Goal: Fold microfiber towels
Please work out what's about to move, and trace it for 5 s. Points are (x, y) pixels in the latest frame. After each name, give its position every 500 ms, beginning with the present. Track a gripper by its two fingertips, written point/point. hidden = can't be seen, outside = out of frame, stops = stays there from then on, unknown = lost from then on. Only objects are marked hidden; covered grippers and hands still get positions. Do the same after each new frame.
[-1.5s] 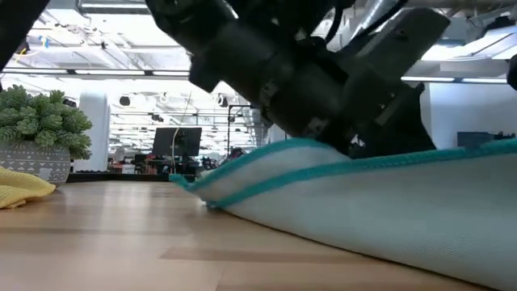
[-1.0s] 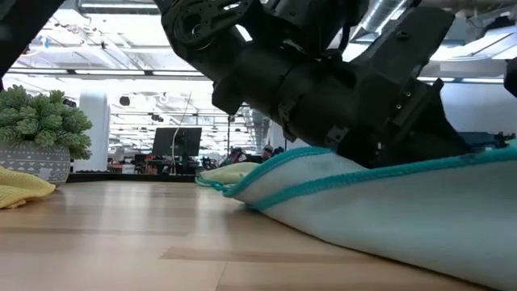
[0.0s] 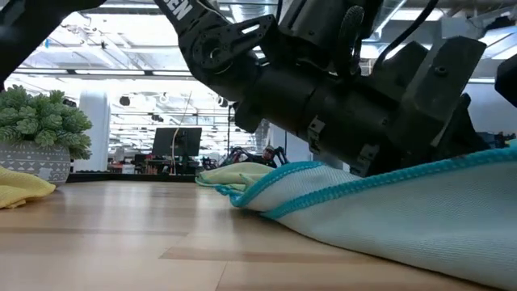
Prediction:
light blue microfiber towel with teal trim: (406, 210) (381, 191) (356, 172) (331, 154) (335, 164) (331, 169) (328, 174) (331, 183) (331, 201) (322, 205) (317, 207)
robot's left gripper: (508, 229)/outside (413, 216)/(413, 217) (307, 107)/(307, 107) (344, 44)/(344, 44) (349, 73)/(349, 72) (351, 72)/(353, 70) (347, 90)/(356, 75) (345, 97)/(354, 83) (341, 105)/(348, 96) (336, 173)/(346, 175) (333, 178)/(344, 178)
robot's right gripper: outside outside (369, 111)/(368, 111) (362, 65)/(361, 66) (364, 63)/(363, 64) (364, 89)/(362, 91) (367, 94)/(365, 95) (369, 95)/(367, 96) (442, 146)/(436, 147) (493, 214)/(482, 211) (442, 203)/(435, 201)

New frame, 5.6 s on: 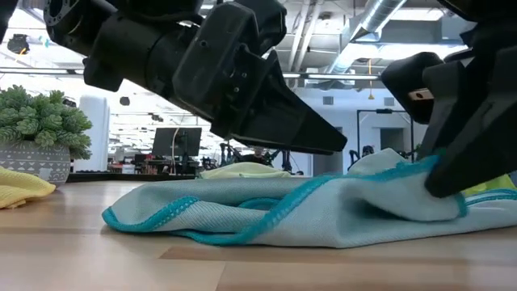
light blue microfiber towel with teal trim: (319, 206) (323, 205) (323, 206) (322, 206) (325, 205) (335, 199) (338, 200) (333, 203) stops
robot's left gripper: (336, 151)/(344, 149) (334, 153)/(343, 152) (334, 153)/(343, 152) (333, 155)/(341, 154) (287, 196)/(295, 205) (260, 188)/(271, 198) (252, 174)/(263, 184) stops
robot's right gripper: (432, 190)/(415, 185) outside/(443, 178) (458, 110)/(413, 107) (408, 204)/(388, 192) (385, 182)/(382, 181) (414, 114)/(410, 113) (437, 158)/(429, 156) (417, 173)/(413, 171) (428, 164)/(422, 164) (489, 180)/(435, 178) outside/(433, 169)

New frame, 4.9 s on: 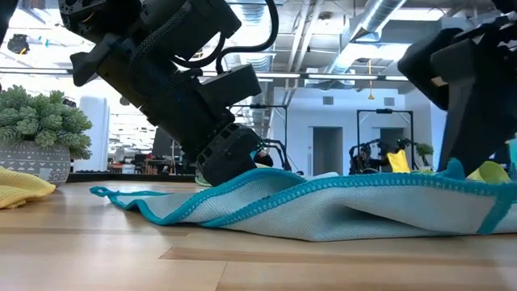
light blue microfiber towel with teal trim: (336, 205) (336, 205) (336, 205) (336, 205) (336, 205) (336, 205) (336, 205) (333, 209) (334, 209) (334, 209) (350, 195)
robot's left gripper: (253, 177)/(263, 187) (260, 173)/(270, 183) (335, 135)/(346, 138) (409, 181)/(429, 198) (411, 153)/(431, 172) (417, 172)/(431, 181) (419, 171)/(428, 177) (423, 162)/(446, 172) (428, 165)/(448, 172) (435, 169)/(435, 170) (444, 134)/(444, 134)
robot's right gripper: outside/(439, 174) outside/(440, 157) outside/(470, 169) (513, 187)/(466, 169) (512, 186)/(466, 169) outside/(470, 169) outside/(461, 211) outside outside outside (505, 187)/(499, 185)

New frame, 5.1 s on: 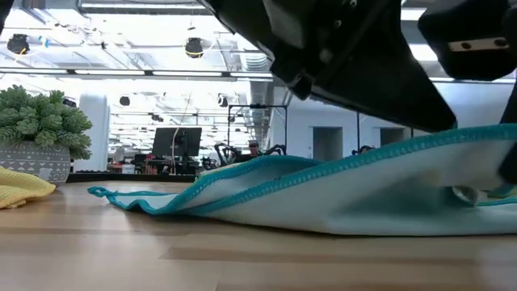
light blue microfiber towel with teal trim: (354, 192) (347, 192) (362, 179) (357, 189) (357, 204) (359, 218) (359, 224) (359, 224) (359, 224) (358, 226) (354, 229)
robot's left gripper: (447, 126)/(447, 126) (458, 107)/(458, 107) (457, 81)/(457, 81) (455, 82)/(455, 82) (447, 90)/(447, 90) (462, 95)/(462, 95) (508, 58)/(508, 58) (459, 108)/(459, 108) (294, 188)/(294, 188) (233, 143)/(233, 143) (202, 75)/(202, 75)
robot's right gripper: (513, 175)/(504, 172) (480, 164)/(474, 162) (472, 137)/(466, 135) (483, 120)/(461, 115) outside/(491, 128) outside/(494, 128) outside outside outside outside/(515, 190) outside/(515, 129)

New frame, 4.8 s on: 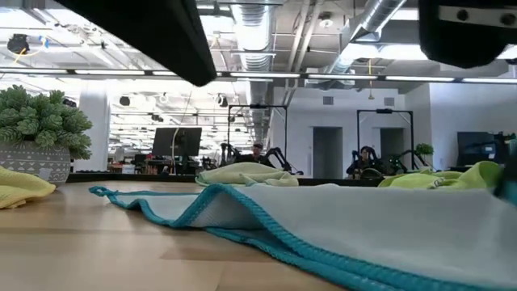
light blue microfiber towel with teal trim: (358, 227) (347, 232) (343, 234) (345, 233) (346, 233) (346, 233) (355, 217) (372, 189) (377, 182) (378, 187) (381, 188)
robot's left gripper: (216, 86)/(216, 86) (180, 119)/(180, 119) (154, 117)/(154, 117) (113, 194)/(115, 196) (95, 178)/(87, 181) (108, 193)/(106, 195) (160, 135)/(160, 135) (215, 104)/(215, 104) (251, 98)/(251, 98) (213, 118)/(213, 118) (147, 154)/(147, 154)
robot's right gripper: outside/(515, 190) outside outside outside outside outside (498, 215)/(487, 212) (392, 45)/(392, 44) (420, 75)/(420, 75) (433, 84)/(433, 84) (428, 75)/(427, 75)

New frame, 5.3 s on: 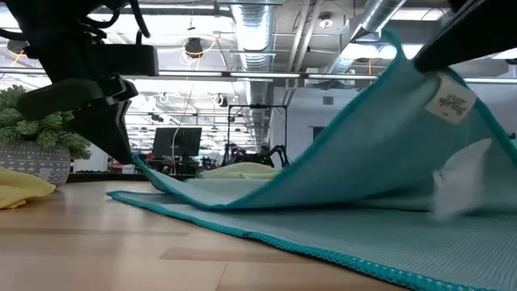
light blue microfiber towel with teal trim: (384, 184) (388, 190) (376, 178) (376, 174) (373, 174) (372, 173) (373, 172) (365, 202) (364, 211) stops
robot's left gripper: (129, 163)/(129, 163) (129, 165)/(129, 165) (139, 142)/(139, 142) (110, 140)/(110, 140) (104, 169)/(104, 169) (119, 164)/(119, 164) (149, 122)/(149, 122) (119, 159)/(119, 159) (98, 189)/(98, 190) (103, 166)/(99, 172) (137, 147)/(138, 151)
robot's right gripper: (422, 65)/(422, 65) (484, 51)/(482, 51) (456, 56)/(455, 56) (438, 57)/(436, 57) (437, 64)/(436, 64) (455, 30)/(455, 30) (419, 32)/(418, 32) (433, 99)/(432, 99) (427, 119)/(426, 119) (426, 117)/(425, 117) (433, 115)/(432, 115)

